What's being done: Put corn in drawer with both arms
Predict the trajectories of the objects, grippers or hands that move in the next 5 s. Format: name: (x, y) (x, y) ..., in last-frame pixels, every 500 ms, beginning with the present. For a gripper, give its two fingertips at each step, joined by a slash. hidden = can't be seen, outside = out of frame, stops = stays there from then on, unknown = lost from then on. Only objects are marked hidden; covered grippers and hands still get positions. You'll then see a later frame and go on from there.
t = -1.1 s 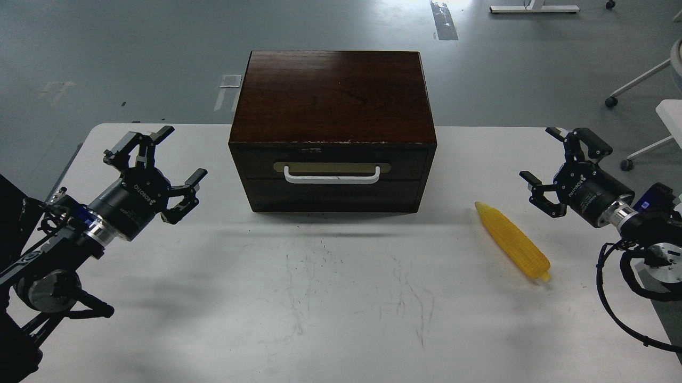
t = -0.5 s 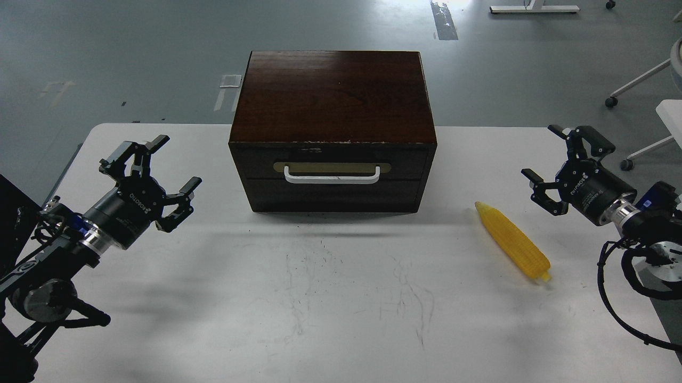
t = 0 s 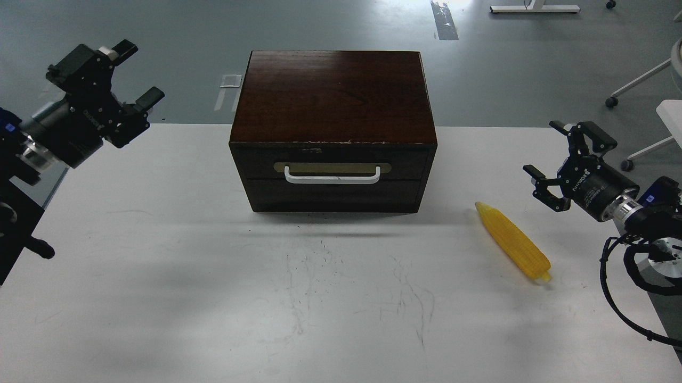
wooden drawer with white handle: (332, 164) (332, 164) (332, 164) (332, 164) (332, 164) (332, 164) (332, 169) (332, 181) (332, 187) stops
robot's left gripper: (137, 28)/(161, 73) (341, 124)/(316, 95) (370, 207)/(358, 160) (358, 209)/(345, 165) (355, 214)/(343, 171) (352, 215)/(339, 173) (356, 240)/(347, 194) (350, 274)/(347, 224) (345, 271)/(344, 219) (360, 242)/(357, 187) (345, 80)/(331, 101)
robot's right gripper: (556, 124)/(530, 164) (556, 120)/(530, 160) (563, 120)/(537, 160) (569, 119)/(542, 160) (569, 119)/(542, 160) (569, 119)/(542, 160) (571, 120)/(544, 161) (573, 121)/(546, 161) (572, 121)/(545, 162) (577, 121)/(550, 162) (582, 121)/(555, 162)

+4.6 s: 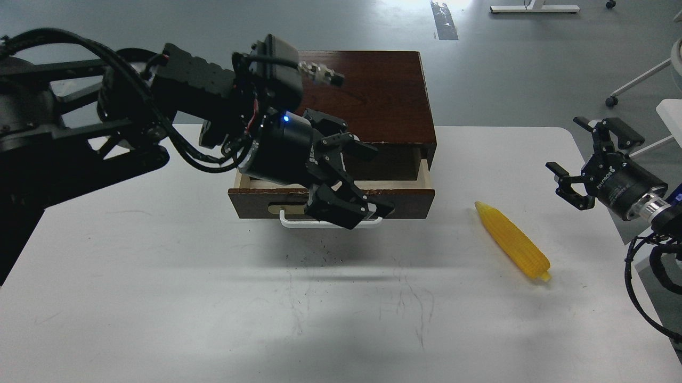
yellow corn cob: (514, 242) (514, 242) (514, 242) (514, 242) (514, 240) (515, 233) (493, 170) (410, 90) (295, 133) (309, 161) (322, 169)
robot's left gripper: (388, 209)/(373, 157) (275, 40)/(283, 87) (162, 87)/(196, 130) (167, 98)/(202, 139) (168, 99)/(204, 140) (167, 97)/(202, 138) (163, 92)/(200, 133) (160, 89)/(198, 131) (158, 88)/(196, 130) stops
robot's right gripper: (581, 121)/(553, 162) (583, 121)/(555, 162) (562, 120)/(560, 158) (531, 192)/(562, 197) (505, 230)/(536, 225) (510, 245)/(514, 244) (513, 183)/(515, 182) (401, 83)/(403, 80) (320, 142)/(321, 138) (333, 177)/(334, 166) (342, 185)/(342, 158)

